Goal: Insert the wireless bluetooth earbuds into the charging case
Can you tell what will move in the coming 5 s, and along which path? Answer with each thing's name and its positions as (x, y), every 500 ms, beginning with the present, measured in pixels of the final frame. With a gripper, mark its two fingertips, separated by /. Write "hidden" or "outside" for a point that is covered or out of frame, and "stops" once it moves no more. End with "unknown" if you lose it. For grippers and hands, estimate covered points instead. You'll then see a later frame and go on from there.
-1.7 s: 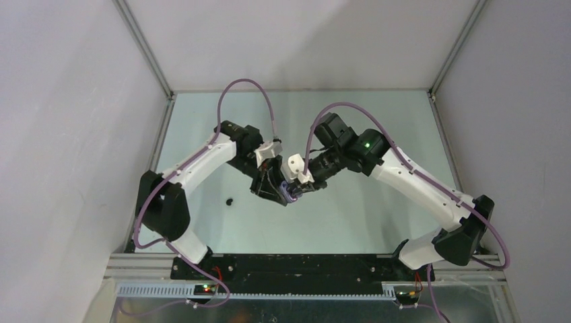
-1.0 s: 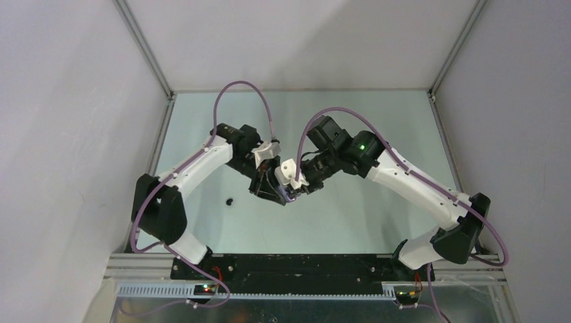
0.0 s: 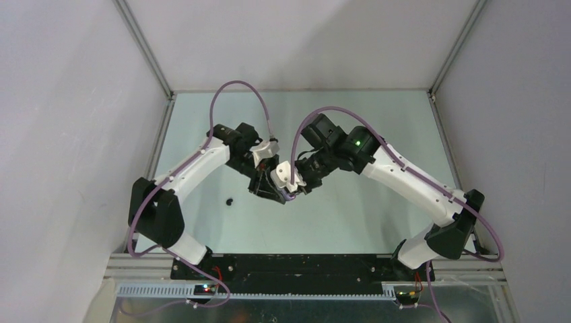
robot's left gripper: (290, 196)/(286, 202) (289, 194)/(286, 199) (289, 190)/(285, 196) (290, 191)/(286, 197) (293, 192)/(288, 198) (294, 191)/(290, 197) (295, 190)/(291, 196) (295, 189)/(290, 194) (293, 185)/(289, 190) stops
robot's right gripper: (288, 193)/(286, 189) (288, 190)/(287, 187) (288, 184)/(288, 184) (287, 182)/(287, 182) (285, 163)/(285, 161) (290, 159)/(289, 154) (293, 173)/(293, 162) (293, 182)/(292, 174) (291, 183)/(291, 175) (290, 178)/(290, 177) (290, 176)/(290, 176)

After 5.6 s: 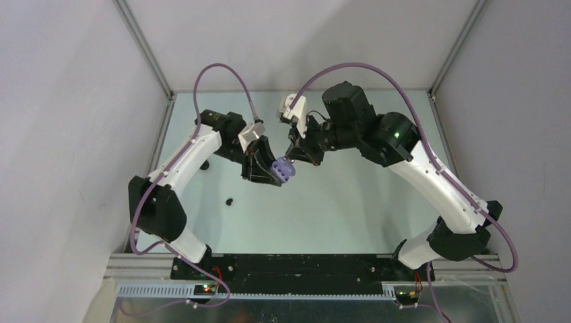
purple charging case: (283, 169) (284, 164) (285, 141) (279, 151) (279, 157) (279, 161) (279, 161) (278, 162) (276, 162) (275, 161) (271, 156)
purple earbud: (290, 161) (289, 155) (302, 143) (298, 154) (289, 167) (287, 168) (287, 168) (286, 168) (284, 168) (281, 167) (276, 162)
robot's left gripper: (285, 177)/(282, 183) (283, 173)/(282, 179) (290, 147)/(291, 153) (286, 156)/(285, 163) (289, 164)/(287, 171) (289, 167)/(288, 175) (289, 168)/(287, 176) (288, 168)/(286, 176) (286, 168)/(284, 176) (285, 167)/(283, 175) (279, 161)/(278, 169)
robot's right gripper: (286, 156)/(286, 156) (285, 150)/(285, 150) (300, 138)/(300, 138) (295, 147)/(295, 147) (282, 167)/(282, 167) (283, 162)/(283, 162) (285, 161)/(285, 161) (284, 162)/(284, 162) (280, 165)/(280, 165) (282, 166)/(282, 158) (310, 141)/(317, 118)

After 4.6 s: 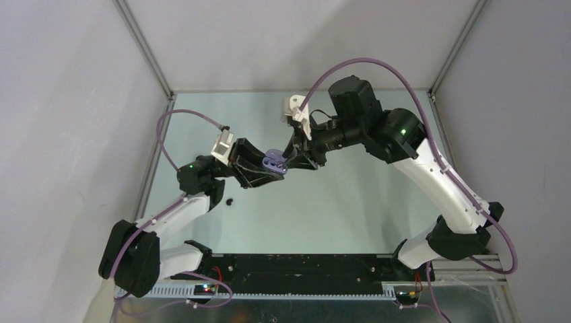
purple charging case: (275, 161) (268, 155) (246, 148) (244, 160) (242, 160) (241, 163) (241, 163) (241, 163) (241, 163) (240, 161) (238, 158)
purple earbud: (281, 167) (274, 161) (252, 153) (251, 166) (249, 166) (247, 168) (247, 169) (247, 168) (247, 168) (246, 166) (244, 162)
purple earbud: hidden hidden (260, 166) (260, 166) (260, 166) (260, 167) (260, 168) (260, 169) (260, 172) (275, 173) (297, 174)
robot's left gripper: (285, 167)/(283, 175) (278, 160)/(276, 168) (255, 151)/(255, 160) (253, 163)/(253, 173) (251, 163)/(251, 172) (250, 165)/(250, 174) (250, 165)/(250, 175) (250, 165)/(250, 175) (250, 165)/(250, 175) (248, 162)/(249, 171) (248, 160)/(249, 169)
robot's right gripper: (283, 165)/(283, 157) (311, 140)/(319, 115) (286, 128)/(297, 111) (261, 139)/(270, 127) (260, 152)/(269, 144) (259, 162)/(265, 155) (261, 163)/(266, 158) (257, 170)/(262, 164) (261, 171)/(262, 170) (279, 168)/(280, 167) (301, 174)/(302, 174)

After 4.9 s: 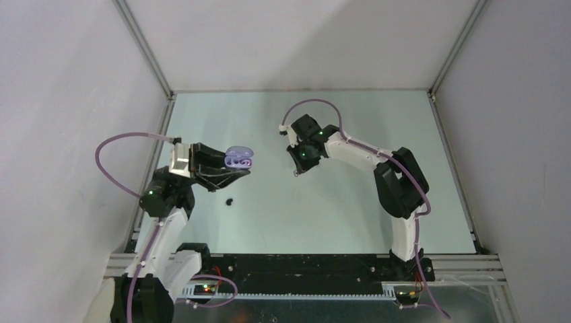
robot's right gripper: (300, 172)/(301, 171) (299, 178)/(304, 175) (296, 179)/(302, 176) (294, 189)/(300, 184) (293, 189)/(299, 185) (293, 188)/(298, 182) (286, 176)/(291, 169) (297, 150)/(300, 147) (304, 163)/(306, 160) (306, 171)/(307, 168) (302, 180)/(302, 177)

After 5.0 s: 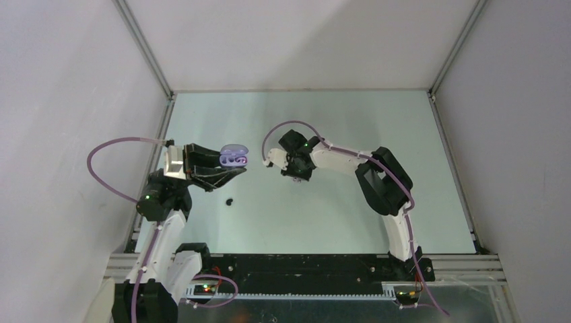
purple earbud: (295, 179) (295, 179) (295, 179) hidden (295, 179) (294, 178) (292, 178) (288, 177) (284, 175) hidden hidden
robot's right gripper: (302, 179)/(303, 176) (300, 184)/(302, 181) (306, 176)/(310, 174) (296, 184)/(299, 182) (299, 181)/(302, 180) (295, 180)/(297, 179) (295, 179)/(296, 179) (290, 178)/(293, 176) (285, 177)/(287, 176) (286, 176)/(286, 176) (295, 149)/(295, 149)

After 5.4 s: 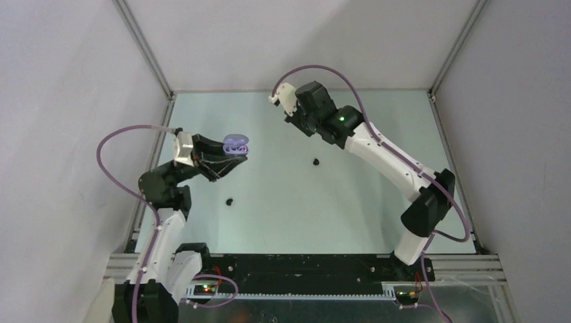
purple charging case: (236, 145) (244, 150) (252, 158) (253, 164) (252, 166) (252, 167) hidden hidden hidden hidden hidden
purple earbud: (242, 149) (250, 155) (257, 164) (259, 168) hidden hidden hidden hidden hidden hidden hidden
robot's left gripper: (243, 147)/(246, 155) (255, 151)/(258, 158) (260, 163)/(261, 170) (260, 166)/(260, 174) (260, 169)/(260, 177) (260, 170)/(260, 178) (260, 171)/(260, 178) (260, 169)/(260, 176) (259, 163)/(260, 170) stops
robot's right gripper: (302, 121)/(302, 121) (296, 102)/(296, 102) (268, 139)/(268, 139) (261, 157)/(261, 157) (258, 160)/(258, 160) (257, 161)/(257, 161) (255, 162)/(255, 162) (255, 158)/(255, 158) stops

